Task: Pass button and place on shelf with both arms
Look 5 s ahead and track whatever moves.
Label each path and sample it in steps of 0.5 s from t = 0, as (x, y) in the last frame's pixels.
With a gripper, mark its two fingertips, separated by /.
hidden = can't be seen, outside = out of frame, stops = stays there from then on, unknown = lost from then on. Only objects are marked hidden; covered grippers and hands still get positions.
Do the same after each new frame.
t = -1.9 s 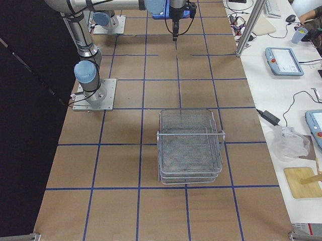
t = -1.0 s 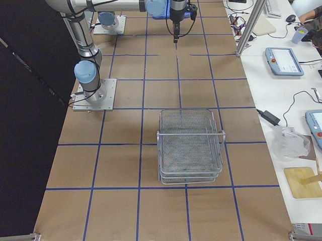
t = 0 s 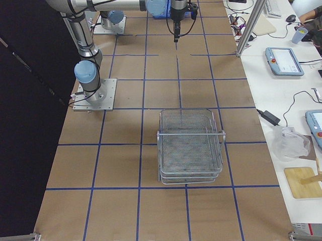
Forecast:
robot's left gripper: outside/(173, 1) (177, 2)/(170, 5) (176, 4)/(169, 7) (174, 8)/(165, 10) (172, 9)/(166, 11) (173, 9)/(169, 10) (176, 5)/(173, 6) (182, 3)/(178, 4) (183, 10)/(179, 10) (183, 13)/(178, 12) (180, 13)/(174, 12)
robot's right gripper: (175, 31)/(176, 41) (175, 30)/(176, 41) (175, 30)/(176, 41) (175, 30)/(176, 41) (175, 30)/(176, 41) (175, 30)/(176, 40) (175, 30)/(176, 40) (176, 30)/(176, 41) (176, 29)/(178, 41) (173, 26)/(181, 37) (169, 22)/(183, 29)

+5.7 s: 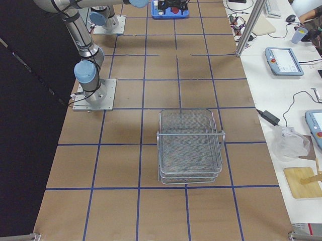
red push button: (175, 10) (174, 9) (173, 7) (171, 6) (170, 5) (170, 4) (169, 3) (171, 12) (175, 24) (180, 48) (185, 83)
robot's left gripper: (178, 11)/(172, 11) (177, 11)/(172, 11) (176, 9)/(171, 8) (175, 8)/(169, 7) (173, 6)/(167, 6) (173, 6)/(167, 6) (172, 6)/(166, 5) (176, 2)/(165, 2) outside outside outside
robot's right gripper: (166, 13)/(182, 14) (164, 10)/(180, 10) (164, 9)/(180, 8) (164, 6)/(180, 7) (163, 5)/(178, 6) (165, 5)/(176, 6) (167, 5)/(174, 5) (167, 5)/(174, 5) (169, 16)/(176, 17) (180, 51)/(186, 52) (186, 90)/(192, 92)

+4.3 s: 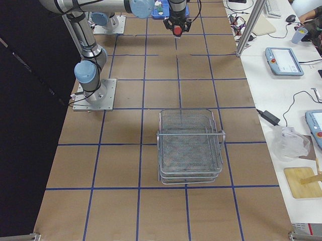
red push button: (177, 32) (183, 67) (188, 101) (188, 107) (189, 114) (189, 118) stops
robot's right gripper: (174, 33)/(181, 34) (185, 74)/(192, 76) (184, 104)/(191, 106) (186, 118)/(193, 120) (181, 112)/(197, 118) (177, 84)/(192, 92) (177, 47)/(188, 54) (176, 27)/(180, 36) (172, 31)/(173, 41) stops

